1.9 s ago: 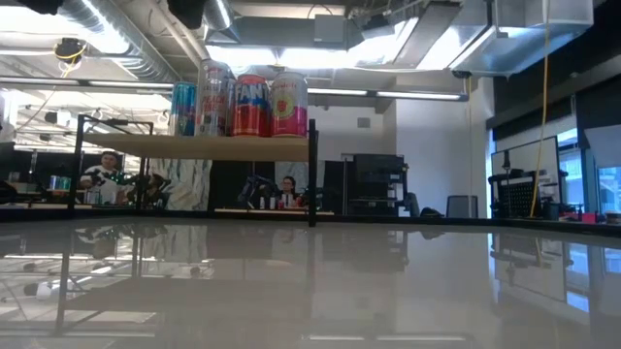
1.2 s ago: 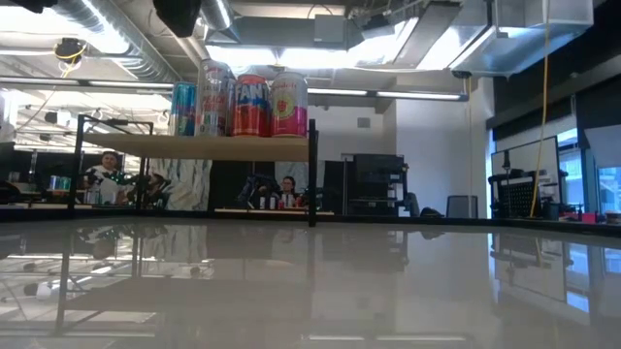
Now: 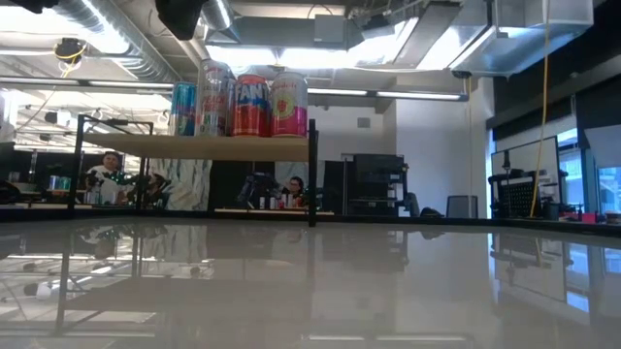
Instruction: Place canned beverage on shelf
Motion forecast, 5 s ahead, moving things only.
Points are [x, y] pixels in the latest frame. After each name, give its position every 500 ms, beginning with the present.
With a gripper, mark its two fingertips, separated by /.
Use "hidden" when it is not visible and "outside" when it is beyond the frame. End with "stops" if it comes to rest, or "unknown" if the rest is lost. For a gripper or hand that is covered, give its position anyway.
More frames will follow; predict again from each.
blue and silver Red Bull can: hidden hidden hidden hidden hidden [456, 50] [423, 121] [416, 167] [409, 169] stops
robot's left gripper: outside outside outside outside outside outside [233, 7]/outside [233, 10]/outside [234, 10]/outside [254, 41]/outside [351, 91]/[329, 32]
robot's right gripper: outside outside outside outside outside outside/[491, 30] [428, 72]/[442, 91] [417, 115]/[432, 132] [424, 74]/[441, 111] [485, 53]/[484, 59] [465, 153]/[479, 142]

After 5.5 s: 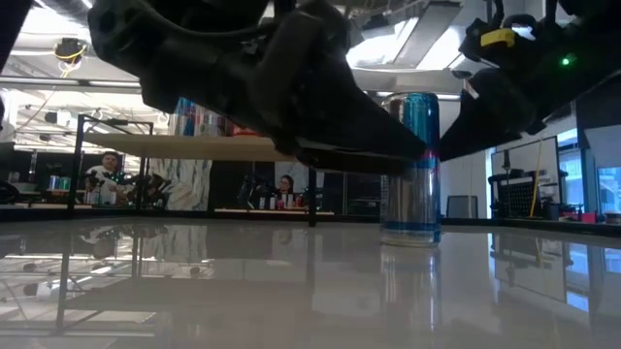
blue and silver Red Bull can: [410, 169] [404, 169] [402, 170] [402, 170] [402, 170] [402, 170] [353, 112] [201, 9] [156, 30] [164, 44] [170, 72]
robot's left gripper: [402, 167]/[417, 148] [387, 175]/[411, 163] [354, 154]/[367, 138] [367, 85]/[381, 55] [408, 111]/[429, 85] [405, 143]/[424, 127] [385, 66]/[389, 47] outside [170, 14]/[168, 8] [181, 28]/[179, 22] [182, 61]/[183, 56]
robot's right gripper: [429, 152]/[452, 150] [430, 156]/[449, 158] [446, 159]/[453, 171] [532, 77]/[507, 120] outside/[556, 79] [613, 8]/[551, 78] [616, 26]/[553, 88] [594, 42]/[543, 95] [524, 81]/[507, 116] [528, 92]/[509, 120] [527, 91]/[509, 119]

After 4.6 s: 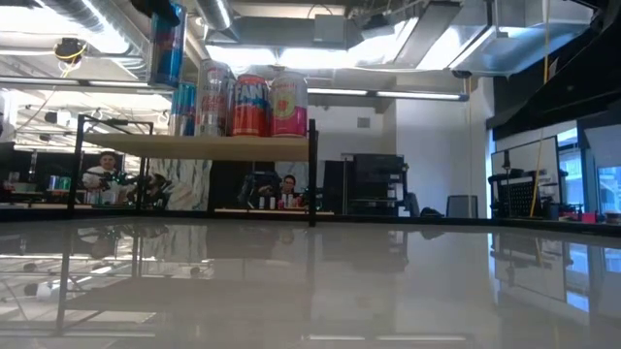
blue and silver Red Bull can: [166, 47] [171, 78] [173, 97] [175, 103] stops
robot's left gripper: [181, 32]/[180, 25] [184, 62]/[185, 57] [188, 83]/[189, 79] [188, 93]/[189, 88] [184, 96]/[187, 91] [185, 89]/[190, 83] [179, 49]/[184, 40] [183, 17]/outside [200, 55]/[189, 36] [186, 101]/[180, 95] [177, 116]/[173, 110]
robot's right gripper: [528, 92]/[509, 120] [527, 91]/[509, 119] [520, 87]/[505, 116] [514, 84]/[502, 112] [510, 81]/[503, 112] [510, 81]/[503, 112] [510, 81]/[503, 113] [451, 96]/[455, 122] [403, 110]/[406, 115] [412, 115]/[412, 115] [449, 108]/[449, 109]

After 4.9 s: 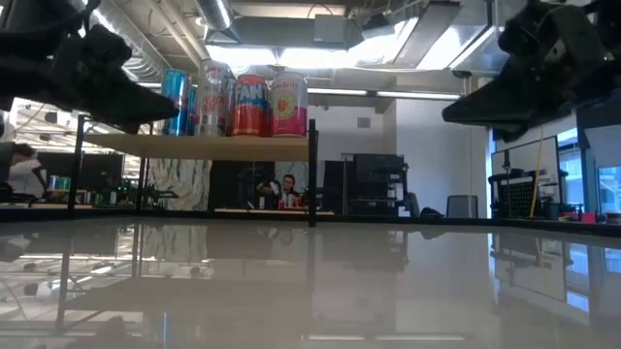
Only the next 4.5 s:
robot's right gripper: [442, 108]/[442, 109] [473, 112]/[473, 113] [467, 138]/[466, 139] [468, 136]/[468, 137] [478, 109]/[478, 110] stops

